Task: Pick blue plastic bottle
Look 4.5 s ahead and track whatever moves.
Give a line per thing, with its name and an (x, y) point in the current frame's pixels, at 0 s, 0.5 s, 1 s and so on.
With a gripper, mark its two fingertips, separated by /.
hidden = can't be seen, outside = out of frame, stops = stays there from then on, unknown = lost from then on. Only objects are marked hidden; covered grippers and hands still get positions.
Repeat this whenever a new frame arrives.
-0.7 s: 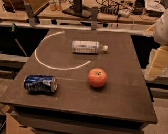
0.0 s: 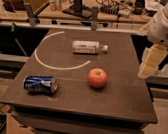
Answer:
clear plastic bottle with blue and white label: (89, 47) (89, 47) (89, 47) (89, 47) (89, 47) (89, 47) (89, 47) (89, 47) (88, 46) (88, 42)
robot gripper: (142, 77)/(138, 33) (116, 74)/(116, 35) (107, 71)/(108, 35) (105, 67)/(106, 33) (102, 59)/(104, 30) (97, 56)/(99, 30) (92, 57)/(95, 33) (90, 56)/(92, 37) (89, 52)/(90, 41) (89, 49)/(90, 38)

